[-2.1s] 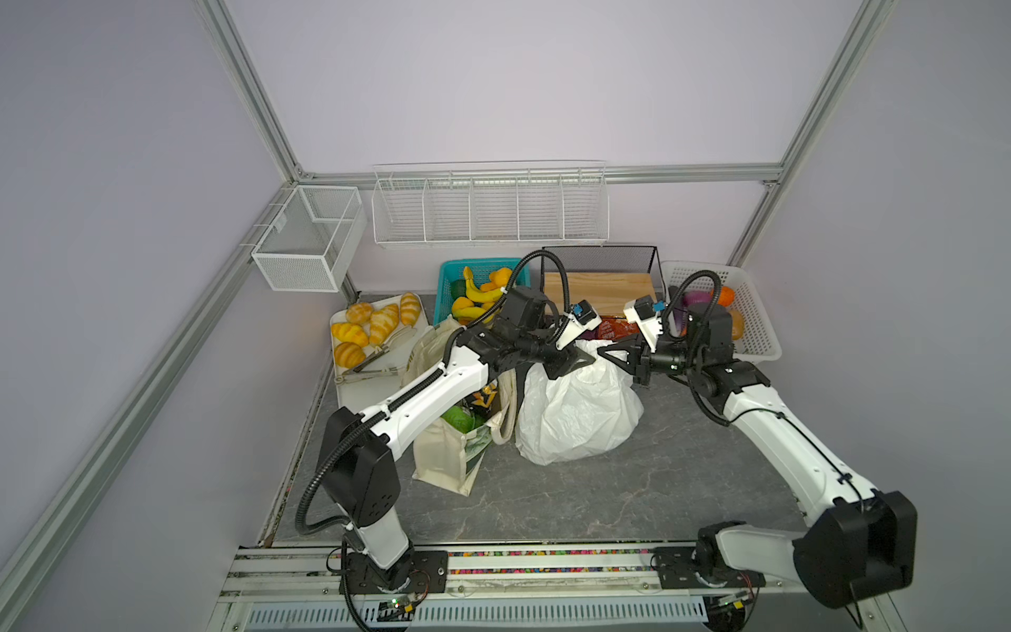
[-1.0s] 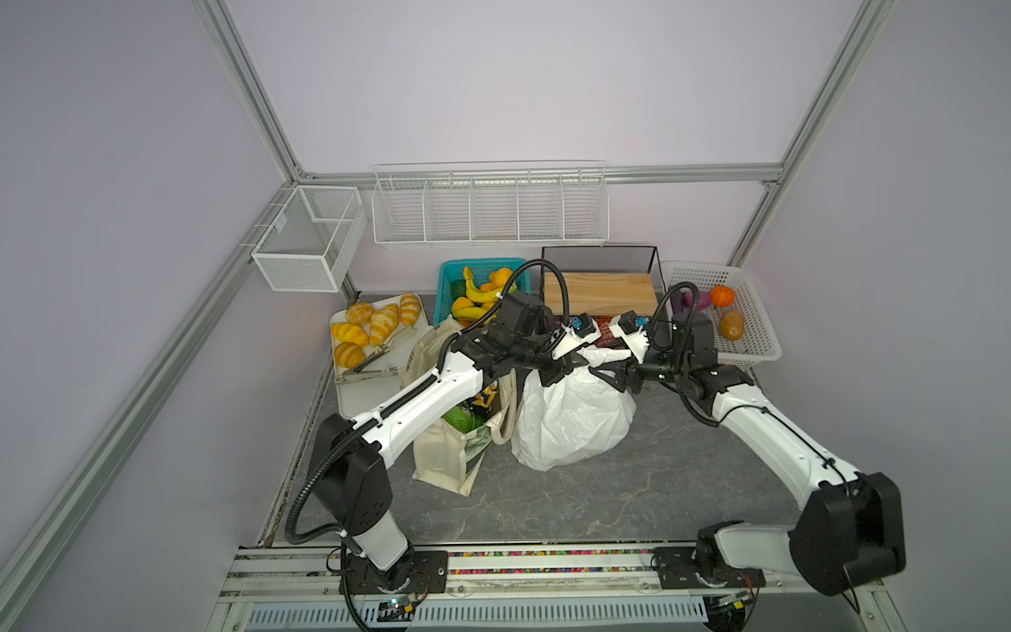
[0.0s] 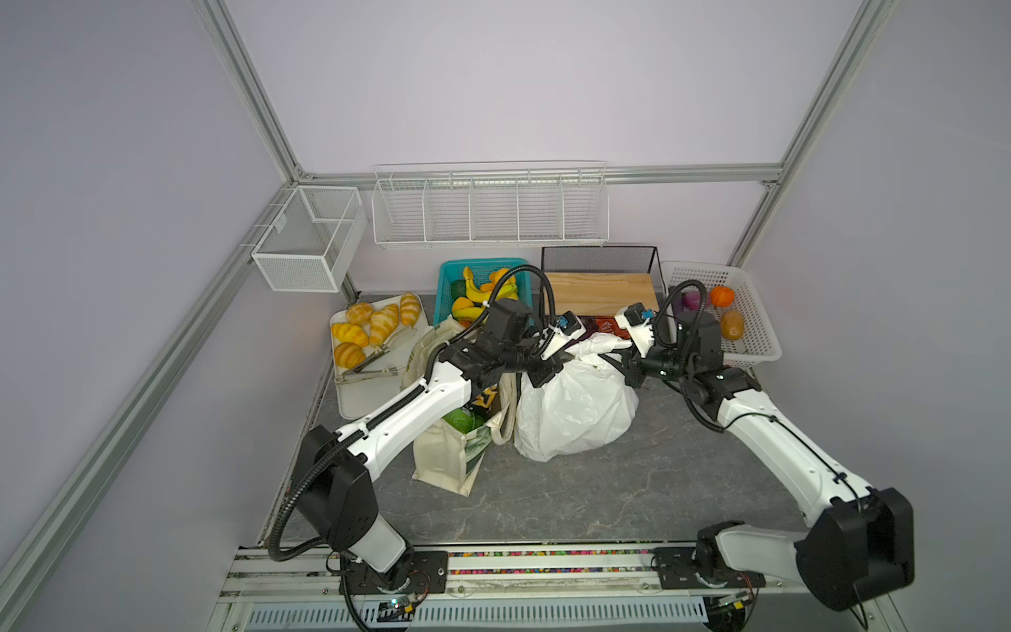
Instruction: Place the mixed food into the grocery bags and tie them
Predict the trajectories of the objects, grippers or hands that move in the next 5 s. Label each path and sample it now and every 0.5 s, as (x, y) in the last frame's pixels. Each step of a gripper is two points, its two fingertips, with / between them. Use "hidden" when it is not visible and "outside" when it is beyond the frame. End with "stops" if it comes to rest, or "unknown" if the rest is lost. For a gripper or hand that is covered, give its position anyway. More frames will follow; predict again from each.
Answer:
left gripper: (575, 357)/(572, 354) (578, 353)/(575, 350) (584, 356)/(581, 353) (587, 358)/(583, 355) (585, 359)/(582, 355) (584, 360)/(581, 357) (595, 365)/(592, 361) (589, 365)/(585, 361) (577, 359)/(574, 355) (581, 366)/(578, 362) (599, 378)/(593, 371)

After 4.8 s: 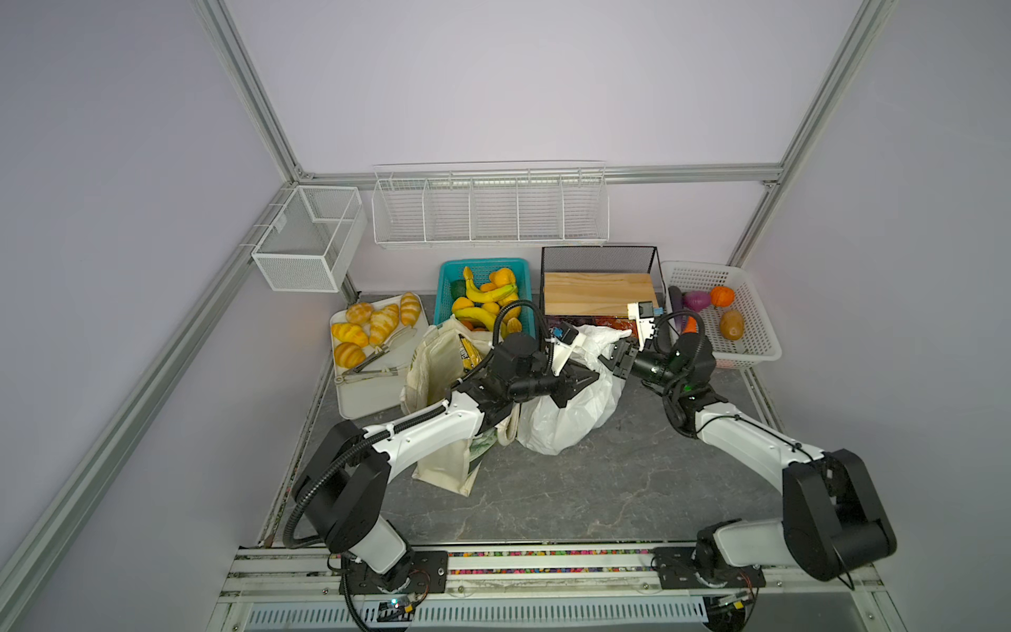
left gripper: (600, 376)/(597, 373) (596, 383)/(584, 368) (581, 376)/(570, 362) (578, 367)/(572, 360) (582, 366)/(578, 361) (584, 365)/(581, 359) (583, 362)/(583, 352) (582, 360)/(582, 351) (579, 357)/(580, 350) (576, 354)/(577, 350) (572, 355)/(571, 351)

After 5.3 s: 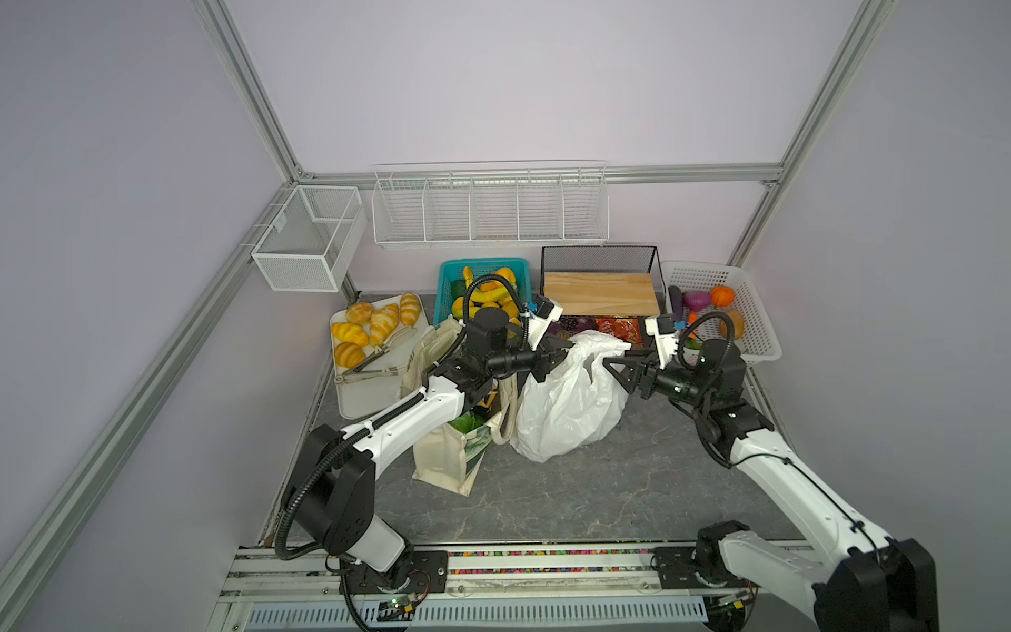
right gripper: (603, 362)/(613, 357) (622, 359)/(633, 349) (618, 352)/(629, 344) (619, 350)/(626, 345) (622, 352)/(626, 349) (635, 364)/(639, 360) (648, 376)/(652, 372) (659, 388)/(662, 383) (661, 398)/(664, 393) (663, 402)/(664, 391) (668, 398)/(666, 372)

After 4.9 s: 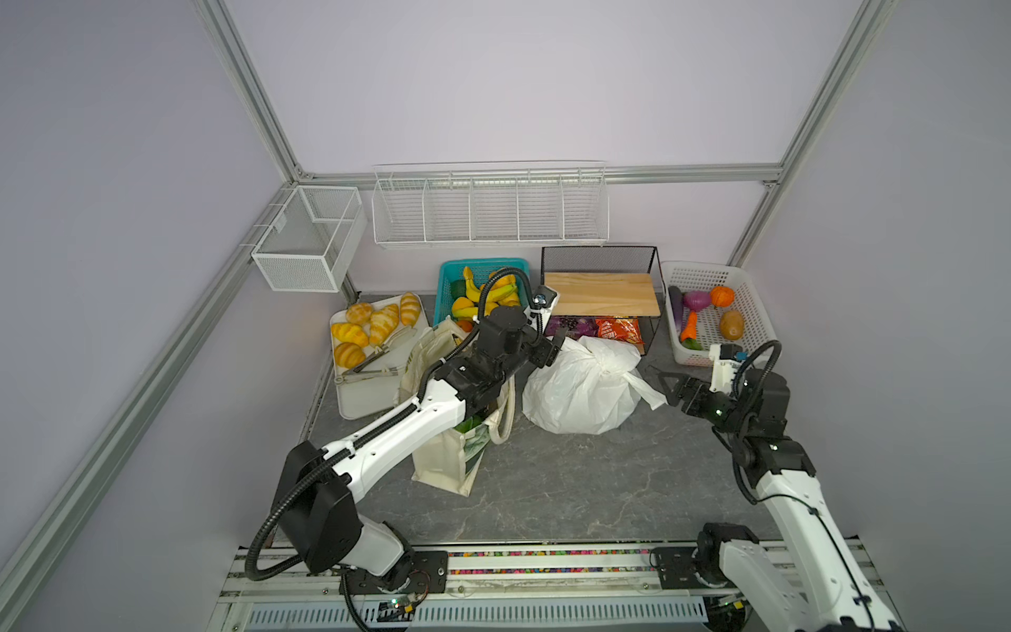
white plastic bag: (583, 387) (584, 388) (584, 387) (584, 385) (572, 377) (520, 361) (468, 345) (455, 349) (469, 360) (494, 370) (518, 372)
cream canvas tote bag: (458, 409) (458, 409) (458, 409) (458, 409) (458, 409) (458, 410) (458, 411) (458, 413) (469, 423) (496, 430) (511, 428)
left gripper: (566, 340)/(558, 330) (603, 369)/(594, 357) (616, 380)/(608, 369) (613, 378)/(607, 370) (597, 369)/(592, 365) (535, 352)/(530, 348) (472, 335)/(467, 331) (449, 343)/(445, 338) (463, 355)/(458, 349) (491, 365)/(487, 359) (511, 377)/(507, 370)
right gripper: (665, 398)/(662, 373) (682, 397)/(680, 367) (689, 397)/(687, 366) (689, 399)/(687, 367) (677, 400)/(676, 370) (611, 396)/(609, 373) (545, 392)/(543, 376) (498, 386)/(500, 378) (510, 386)/(513, 380) (540, 395)/(543, 389) (561, 398)/(564, 392)

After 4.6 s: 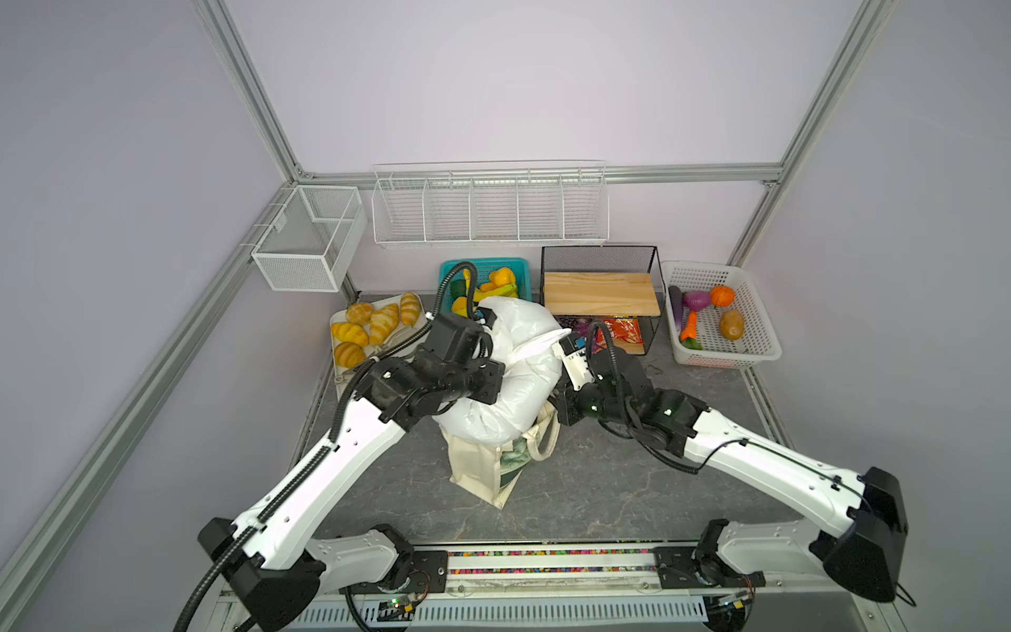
white plastic bag: (506, 373) (521, 372) (536, 371) (536, 370) (538, 373) (542, 381) (543, 387) (542, 392) (537, 390) (538, 387) (544, 393)
cream canvas tote bag: (499, 430) (513, 427) (528, 425) (529, 423) (531, 421) (535, 419) stops
left gripper: (504, 371)/(499, 365) (513, 378)/(509, 371) (523, 386)/(520, 378) (530, 355)/(534, 342) (541, 350)/(544, 338) (553, 374)/(548, 368) (557, 382)/(552, 377) (559, 386)/(554, 380) (550, 383)/(546, 376) (544, 405)/(541, 397) (552, 417)/(550, 409)
right gripper: (548, 400)/(551, 393) (564, 397)/(567, 391) (580, 395)/(583, 389) (582, 394)/(585, 388) (587, 391)/(590, 385) (592, 386)/(596, 380) (590, 383)/(593, 377) (583, 381)/(587, 376) (580, 376)/(585, 371) stops

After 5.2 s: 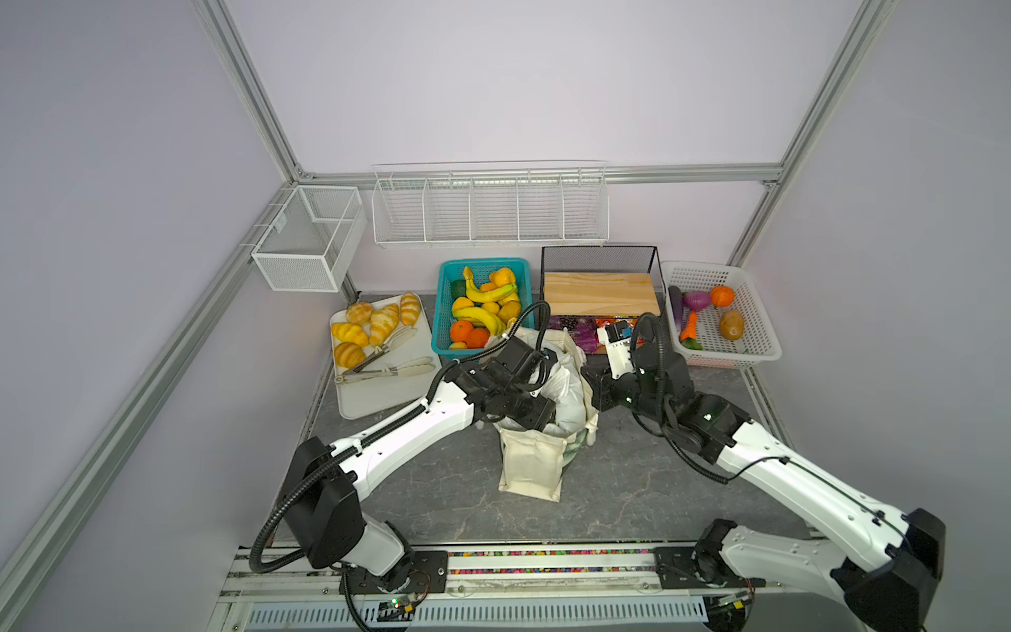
left gripper: (554, 419)/(553, 411) (554, 386)/(551, 378) (557, 366)/(552, 358) (564, 386)/(562, 377) (518, 377)/(517, 364) (447, 392)/(442, 372) (430, 400)/(422, 376) (431, 395)/(423, 370) stops
right gripper: (580, 373)/(584, 368) (580, 373)/(584, 368) (580, 373)/(585, 368) (583, 372)/(588, 367) (606, 374)/(616, 361) (645, 391)/(649, 369) (652, 406)/(652, 383) stops

